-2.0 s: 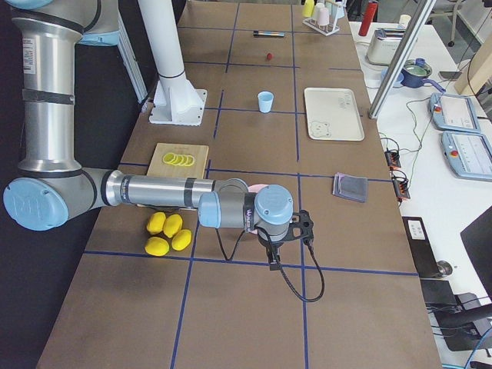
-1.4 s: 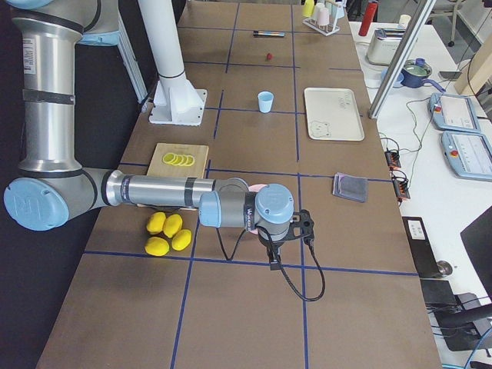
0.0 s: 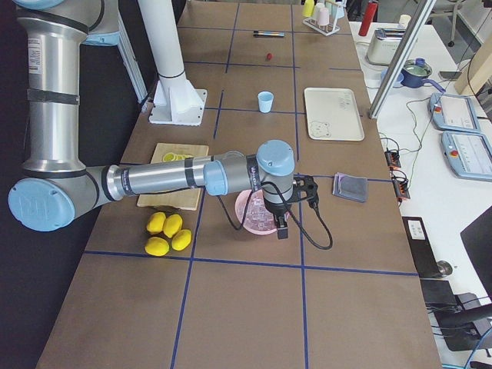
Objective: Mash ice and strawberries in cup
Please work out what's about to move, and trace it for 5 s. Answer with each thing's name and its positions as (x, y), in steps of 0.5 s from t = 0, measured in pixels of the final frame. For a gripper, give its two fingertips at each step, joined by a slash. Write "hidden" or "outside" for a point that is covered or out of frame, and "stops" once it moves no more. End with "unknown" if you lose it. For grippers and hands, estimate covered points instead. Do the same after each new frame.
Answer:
robot's right gripper: (276, 203)/(279, 228) (266, 193)/(269, 214) (259, 197)/(263, 213) (256, 201)/(260, 216) (256, 205)/(261, 218) (256, 207)/(261, 219) (257, 207)/(261, 219) (258, 209)/(262, 221) stops

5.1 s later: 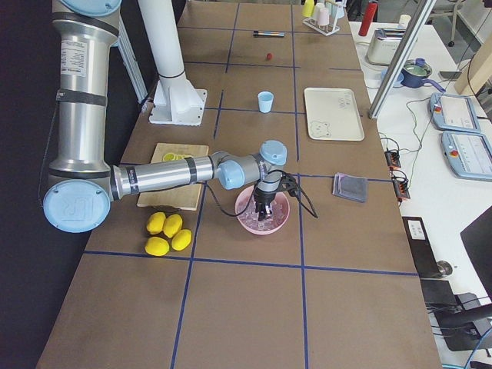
clear ice cube: (265, 218) (269, 205) (272, 192) (276, 179) (272, 149) (268, 117) (266, 95) stops
robot's right gripper: (258, 212)/(261, 221) (257, 212)/(259, 216) (249, 207)/(250, 212) (267, 180)/(269, 185) (279, 133)/(279, 138) (268, 105)/(268, 108) (265, 93)/(265, 96) (266, 89)/(266, 92) (265, 89)/(265, 92) (264, 87)/(265, 93) (264, 85)/(265, 94)

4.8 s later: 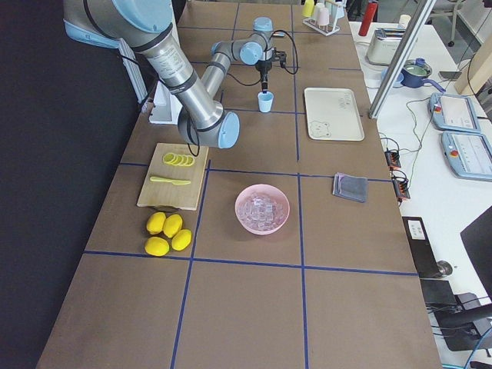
robot's right gripper: (264, 86)/(264, 94) (264, 83)/(265, 94) (265, 81)/(265, 93) (270, 82)/(270, 94) (265, 95)/(266, 110) (260, 128)/(261, 146) (260, 173)/(262, 193) (262, 185)/(262, 206) (259, 189)/(259, 208) (258, 192)/(258, 208) (257, 196)/(257, 210)

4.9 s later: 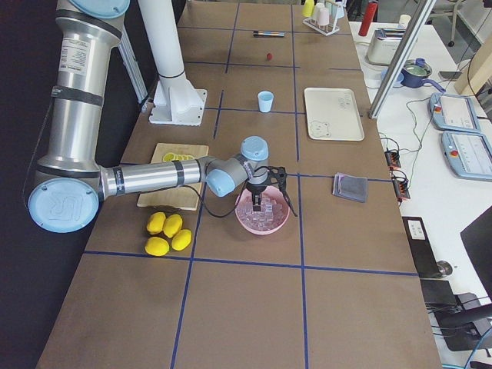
clear ice cube: (257, 210) (257, 207) (257, 205) (260, 186) (263, 161) (265, 131) (267, 102) (268, 90) stops
robot's right gripper: (257, 195)/(258, 210) (257, 197)/(258, 209) (257, 200)/(257, 205) (257, 185)/(257, 190) (268, 153)/(268, 158) (270, 111)/(270, 115) (268, 90)/(268, 93) stops

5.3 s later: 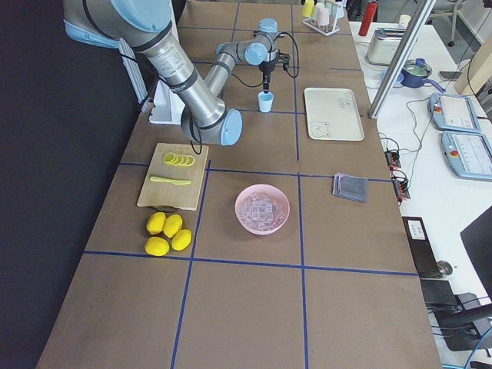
robot's right gripper: (267, 86)/(266, 94) (268, 81)/(267, 93) (271, 86)/(271, 100) (272, 123)/(275, 139) (268, 160)/(272, 179) (267, 188)/(270, 207) (267, 197)/(270, 217) (269, 197)/(272, 214) (267, 198)/(270, 213) (266, 202)/(268, 215) (266, 205)/(268, 214)

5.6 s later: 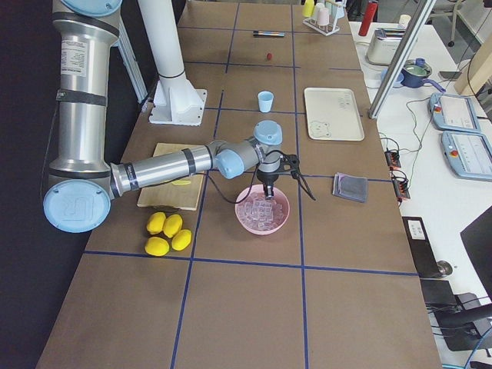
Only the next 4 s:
clear ice cube: (270, 198) (271, 166) (271, 134) (271, 106) (268, 99) (265, 92) hidden hidden hidden
robot's right gripper: (267, 193)/(268, 198) (270, 152)/(271, 156) (272, 113)/(272, 116) (271, 94)/(270, 97) (265, 90)/(265, 93) (264, 89)/(264, 91) (265, 86)/(264, 93) (265, 83)/(264, 94) (266, 81)/(265, 93)

